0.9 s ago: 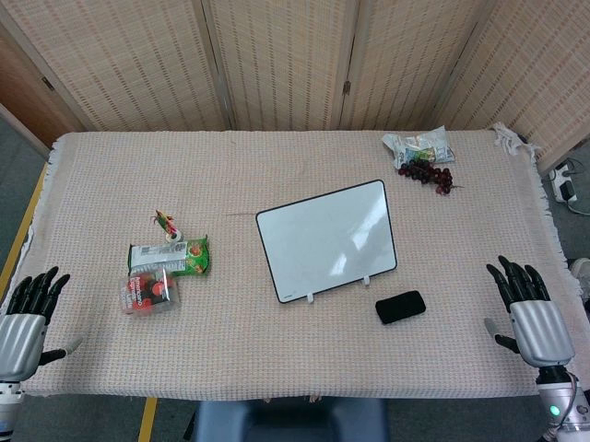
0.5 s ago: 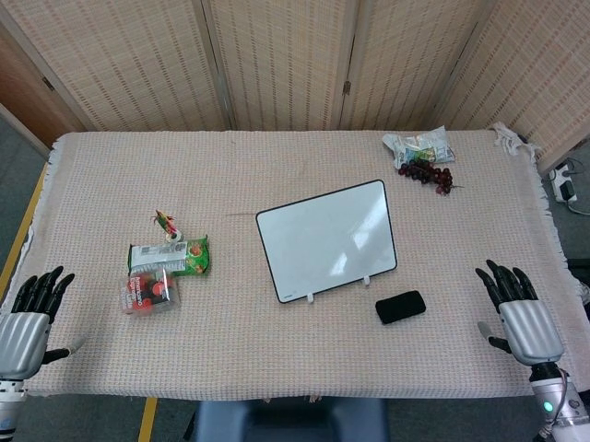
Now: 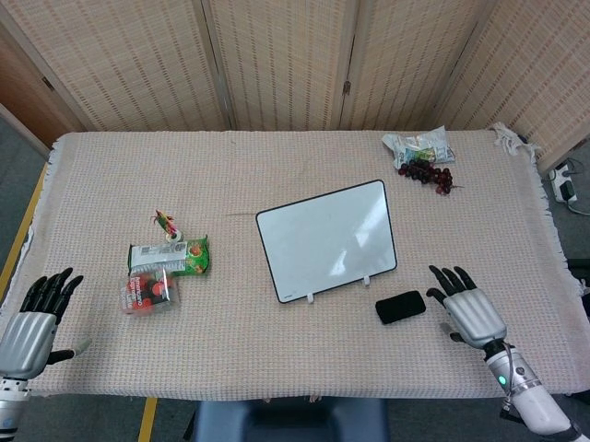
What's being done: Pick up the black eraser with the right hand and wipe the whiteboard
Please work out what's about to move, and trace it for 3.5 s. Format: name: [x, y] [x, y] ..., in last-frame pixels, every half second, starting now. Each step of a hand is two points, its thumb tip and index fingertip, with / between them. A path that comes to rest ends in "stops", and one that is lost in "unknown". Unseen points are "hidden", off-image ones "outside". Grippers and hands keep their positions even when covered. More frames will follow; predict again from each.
black eraser: [400, 307] [400, 307] [400, 307] [399, 307] [390, 289] [371, 251] [356, 235] [348, 231]
right robot hand: [442, 325]/[428, 294] [419, 319]/[404, 290] [413, 319]/[399, 291] [408, 317]/[395, 291] [401, 300]/[389, 275] [380, 264]/[370, 238] [364, 247]/[355, 221] [358, 243]/[344, 202]

